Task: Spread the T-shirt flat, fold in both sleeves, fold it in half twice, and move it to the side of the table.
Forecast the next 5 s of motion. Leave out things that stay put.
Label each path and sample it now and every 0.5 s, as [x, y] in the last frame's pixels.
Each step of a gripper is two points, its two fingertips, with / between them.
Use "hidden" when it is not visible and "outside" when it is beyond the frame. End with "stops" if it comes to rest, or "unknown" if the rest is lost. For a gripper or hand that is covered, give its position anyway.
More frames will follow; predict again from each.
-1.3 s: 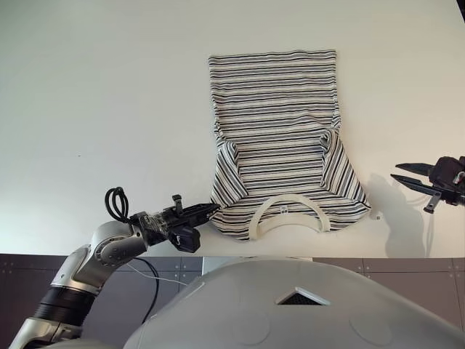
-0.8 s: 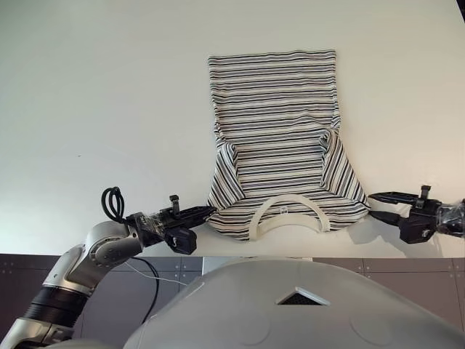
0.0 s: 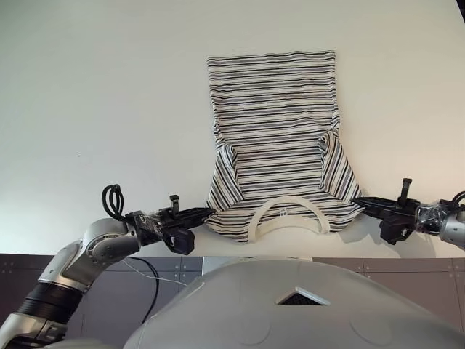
striped T-shirt: [280, 146] [282, 157] [284, 122] [283, 116] [285, 114] [291, 120] [273, 141] [262, 144] [258, 145] stops
left gripper: [216, 210]/[215, 212] [205, 198]/[204, 201] [203, 79]/[204, 84] [208, 72]/[208, 76] [226, 91]/[226, 96] [259, 141]/[257, 150] [222, 121]/[222, 132] [208, 169]/[208, 182] [209, 192]/[209, 206] [218, 195]/[218, 203] [221, 199]/[220, 203]
right gripper: [352, 200]/[355, 204] [364, 196]/[365, 201] [365, 91]/[365, 98] [355, 88]/[355, 93] [347, 84]/[346, 94] [337, 87]/[336, 112] [304, 157]/[310, 181] [319, 173]/[320, 197] [315, 180]/[314, 203] [297, 185]/[300, 202] [293, 194]/[296, 201]

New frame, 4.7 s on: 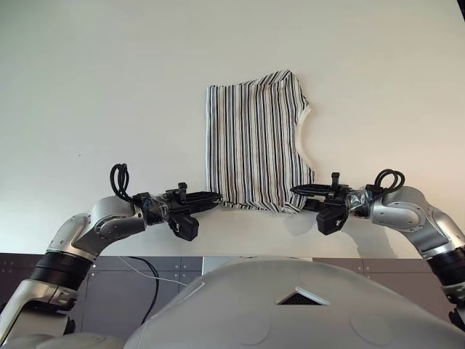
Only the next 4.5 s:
striped T-shirt: [258, 145] [259, 146] [267, 151] [267, 144] [266, 137] [274, 121] [352, 103] [435, 95] stops
left gripper: [222, 195]/[221, 200] [221, 199]/[220, 203] [215, 174]/[215, 177] [209, 144]/[212, 148] [203, 115]/[209, 119] [195, 72]/[205, 80] [181, 39]/[193, 50] [170, 28]/[185, 37] [183, 46]/[197, 50] [190, 56]/[205, 57]
right gripper: [291, 189]/[295, 201] [296, 193]/[299, 198] [328, 148]/[329, 155] [304, 131]/[305, 141] [281, 114]/[281, 127] [281, 103]/[278, 115] [370, 94]/[359, 101] [452, 80]/[434, 85] [393, 68]/[378, 71] [357, 61]/[344, 63]

